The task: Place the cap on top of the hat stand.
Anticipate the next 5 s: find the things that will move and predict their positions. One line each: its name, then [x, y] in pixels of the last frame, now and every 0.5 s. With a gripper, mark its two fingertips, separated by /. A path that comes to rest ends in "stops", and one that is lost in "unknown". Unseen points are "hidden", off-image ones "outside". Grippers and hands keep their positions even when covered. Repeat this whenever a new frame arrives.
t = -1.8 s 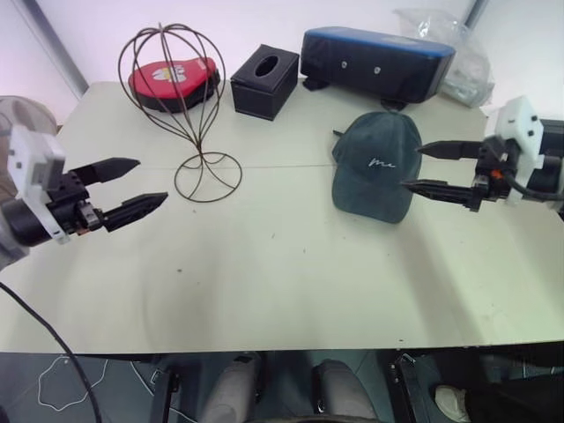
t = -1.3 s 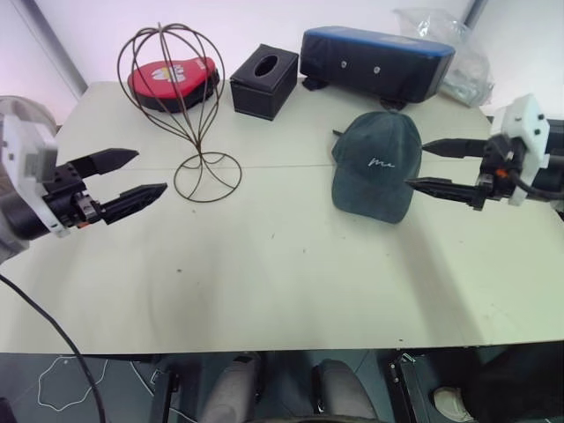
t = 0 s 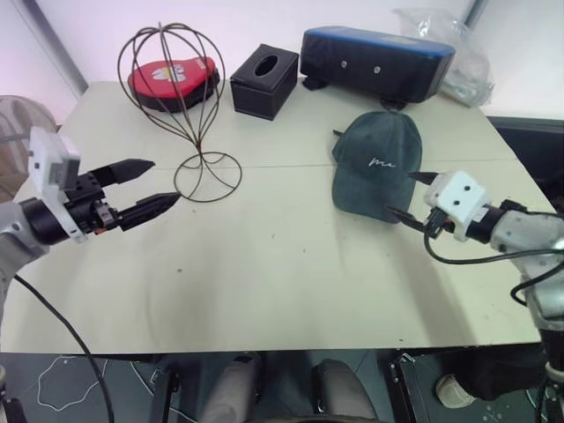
dark teal baseball cap: [377, 167] [377, 167] [377, 167] [377, 167] [377, 167] [379, 164] [381, 159] [359, 128] [304, 70] [254, 12] [194, 17]
left gripper: [155, 163]/[182, 194] [157, 168]/[182, 199] [152, 169]/[179, 201] [145, 168]/[174, 200] [142, 167]/[172, 199] [142, 167]/[172, 199] [142, 166]/[172, 199] [136, 175]/[168, 203] [125, 187]/[157, 206] [116, 197]/[150, 209] [114, 200]/[148, 211]
right gripper: [407, 174]/[385, 207] [397, 203]/[371, 226] [406, 203]/[380, 224] [407, 200]/[381, 222] [406, 198]/[384, 221] [408, 202]/[397, 216] [413, 198]/[408, 205] [396, 167]/[392, 174] [350, 118]/[345, 126] [308, 69]/[301, 78] [253, 70]/[248, 80]

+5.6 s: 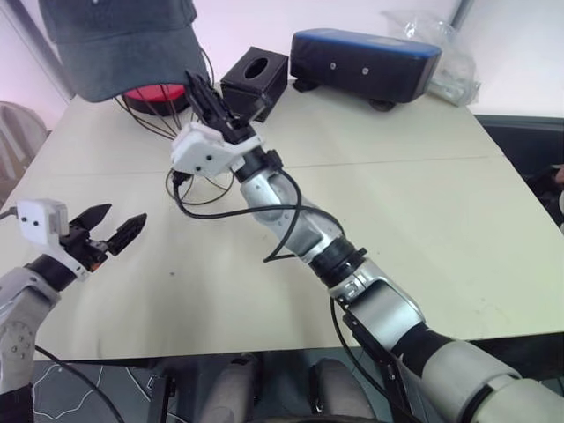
dark teal baseball cap: [123, 23] [143, 35] [145, 53] [147, 68] [150, 82] [153, 91] [152, 94] [165, 102] [165, 93] stops
left gripper: [112, 204]/[146, 213] [111, 206]/[146, 214] [112, 205]/[147, 213] [111, 205]/[147, 214] [110, 205]/[146, 214] [109, 204]/[145, 212] [110, 204]/[145, 213] [110, 207]/[145, 216] [105, 202]/[141, 212] [100, 195]/[136, 207] [82, 182]/[120, 197]
right gripper: [187, 71]/[184, 81] [197, 80]/[193, 90] [196, 94]/[194, 104] [196, 108]/[194, 118] [198, 123]/[196, 132] [203, 133]/[202, 142] [204, 134]/[204, 144] [210, 120]/[199, 165] [249, 136]/[238, 171] [283, 114]/[265, 147] [306, 99]/[285, 129]

